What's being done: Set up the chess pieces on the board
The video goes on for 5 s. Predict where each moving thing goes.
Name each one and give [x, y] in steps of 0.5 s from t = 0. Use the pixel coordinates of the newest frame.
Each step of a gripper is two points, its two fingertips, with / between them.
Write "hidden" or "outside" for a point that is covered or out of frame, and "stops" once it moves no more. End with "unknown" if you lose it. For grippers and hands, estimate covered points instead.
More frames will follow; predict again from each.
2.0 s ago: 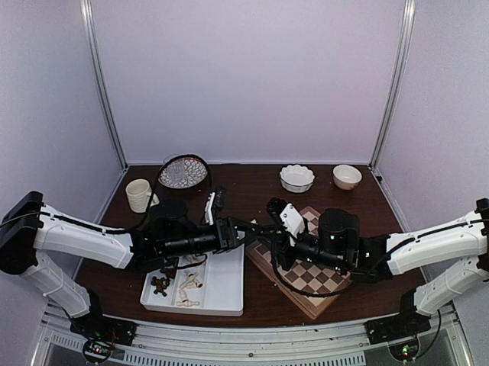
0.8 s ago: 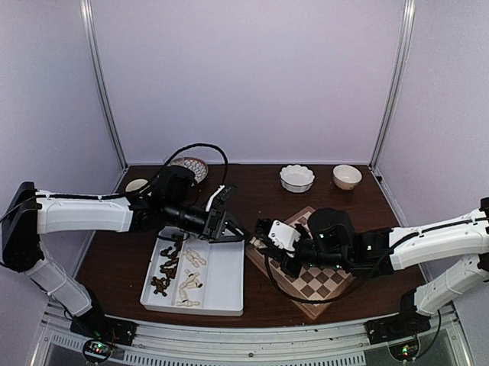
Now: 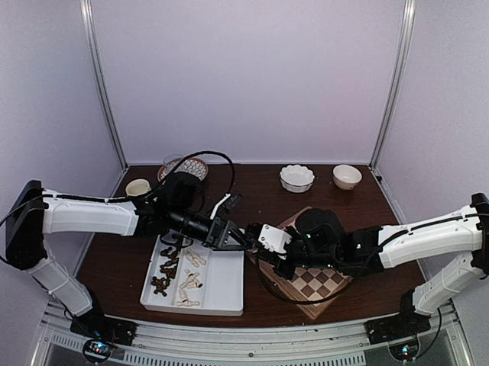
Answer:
white chess knight: hidden hidden hidden hidden [246, 233] [242, 231] [241, 228] [244, 231] [250, 226] [269, 208] [311, 209]
robot's left gripper: [246, 248]/[251, 247] [246, 251]/[251, 250] [247, 252]/[249, 251] [248, 249]/[250, 249] [243, 236]/[244, 237] [238, 232]/[238, 234] [237, 229]/[237, 231] [241, 232]/[241, 234] [241, 232]/[240, 236] [228, 220]/[232, 232] [214, 215]/[224, 228]
robot's right gripper: [253, 255]/[255, 250] [253, 256]/[255, 251] [252, 257]/[254, 252] [252, 259]/[257, 245] [255, 244]/[262, 229] [252, 232]/[256, 224] [246, 239]/[249, 233] [246, 238]/[247, 234] [247, 236]/[247, 234] [271, 206]/[273, 205] [322, 208]/[324, 208]

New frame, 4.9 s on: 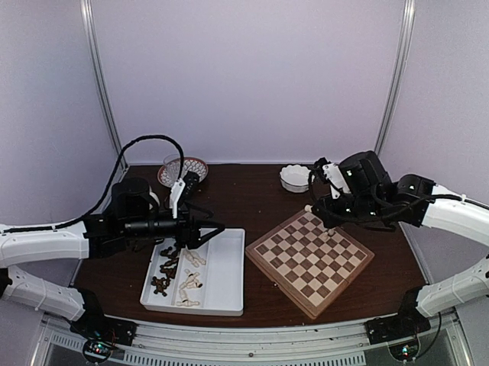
white chess knight: [311, 209] hidden hidden [355, 239] [352, 247] stops
robot's left gripper: [214, 215]/[224, 228] [215, 222]/[224, 234] [215, 222]/[224, 234] [214, 222]/[224, 233] [214, 222]/[224, 233] [215, 222]/[224, 233] [214, 221]/[223, 232] [208, 219]/[218, 230] [196, 225]/[210, 232] [195, 232]/[205, 236] [187, 240]/[198, 242]
robot's right gripper: [313, 209]/[316, 208] [347, 211]/[350, 211] [354, 223]/[357, 223] [356, 236]/[358, 236] [353, 246]/[356, 246] [353, 246]/[356, 246] [351, 245]/[360, 245] [351, 229]/[369, 231] [329, 196]/[345, 200] [332, 192]/[348, 197] [342, 188]/[358, 193]

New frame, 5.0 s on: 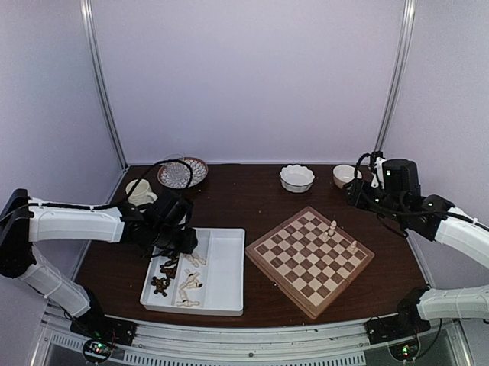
small white chess piece: [191, 257] [191, 257] [191, 257] [191, 259] [191, 260] [189, 257] [188, 245] [210, 230] [237, 232] [250, 236] [253, 245]
slender white chess piece: [199, 258] [199, 258] [199, 258] [196, 259] [194, 259] [192, 256] [188, 249] [205, 241] [230, 244] [242, 249] [244, 256]
robot's left gripper: [185, 241]/[196, 243] [185, 250]/[194, 248] [190, 255]/[198, 253] [193, 255]/[201, 252] [189, 256]/[198, 254] [190, 253]/[195, 252] [185, 238]/[189, 238] [208, 238]/[211, 240] [245, 234]/[246, 238] [248, 242]/[249, 246] [250, 248]/[251, 253]
robot's right gripper: [343, 187]/[359, 192] [348, 184]/[365, 189] [348, 184]/[365, 189] [349, 184]/[365, 189] [349, 183]/[365, 188] [349, 183]/[365, 188] [348, 183]/[363, 188] [324, 187]/[338, 190] [291, 202]/[304, 198] [271, 227]/[277, 219] [259, 242]/[263, 234]

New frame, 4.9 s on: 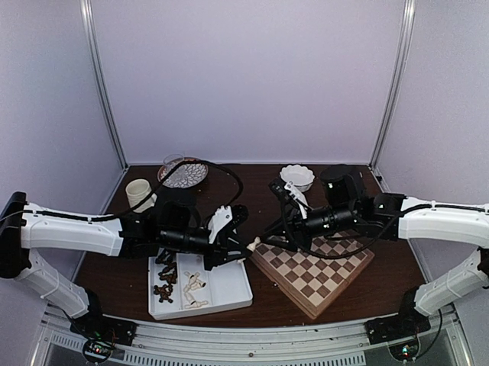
small white chess piece: [253, 245] [254, 246] [254, 247] [254, 244] [255, 241] [277, 222] hidden hidden hidden hidden hidden
slender white chess piece: [244, 255] [244, 257] [244, 258] [246, 252] [248, 247] [246, 238] [240, 231] [237, 229] [234, 228] stops
robot's left gripper: [250, 249]/[251, 253] [251, 251]/[252, 255] [251, 251]/[252, 256] [250, 243]/[254, 262] [251, 244]/[254, 256] [248, 241]/[250, 245] [239, 233]/[241, 236] [237, 233]/[239, 237] stops
robot's right gripper: [260, 241]/[265, 233] [257, 246]/[260, 241] [256, 248]/[259, 243] [258, 241]/[259, 239] [260, 237]/[261, 235] [270, 225]/[272, 223] [322, 208]/[326, 207] [361, 225]/[364, 224] [363, 241]/[366, 241] [362, 250]/[366, 250] [361, 252]/[364, 253]

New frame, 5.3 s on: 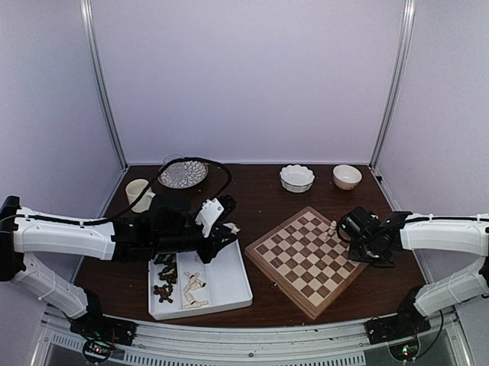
slender white chess piece: [232, 229] [232, 229] [232, 229] [231, 229] [232, 231] [237, 239] [241, 244] [241, 242] hidden hidden [256, 222]
robot's left gripper: [233, 233]/[236, 237] [233, 233]/[235, 237] [232, 233]/[235, 236] [232, 233]/[235, 236] [232, 234]/[234, 238] [239, 247]/[242, 251] [242, 248]/[244, 251] [242, 245]/[244, 248] [243, 246]/[245, 250] [237, 239]/[244, 253] [226, 231]/[233, 250]
robot's right gripper: [360, 252]/[365, 253] [360, 252]/[365, 252] [361, 251]/[366, 252] [358, 250]/[366, 251] [358, 246]/[368, 247] [314, 220]/[327, 220] [252, 235]/[261, 234] [243, 239]/[250, 236] [239, 246]/[246, 243] [246, 241]/[248, 240] [263, 218]/[264, 218]

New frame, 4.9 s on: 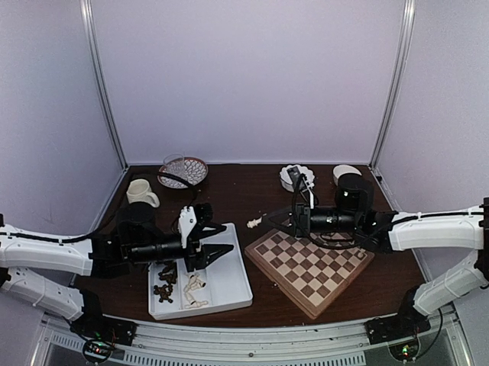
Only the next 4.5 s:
slender white chess piece: [256, 222] [253, 224] [250, 228] [248, 231] [247, 231] [247, 231] [249, 235] [252, 240] [256, 247] hidden
robot's left gripper: [226, 229]/[233, 248] [235, 228]/[239, 245] [242, 229]/[244, 239] [243, 230]/[244, 237] [243, 229]/[245, 239] [242, 232]/[243, 237] [243, 232]/[244, 237] [250, 246]/[251, 249] [250, 247]/[251, 250] [255, 259]/[256, 262]
robot's right gripper: [263, 220]/[264, 219] [260, 222]/[260, 221] [257, 228]/[257, 227] [255, 232]/[255, 230] [254, 230]/[254, 228] [260, 232]/[261, 225] [298, 205]/[313, 191] [279, 244]/[290, 225] [270, 263]/[278, 239] [262, 264]/[268, 246]

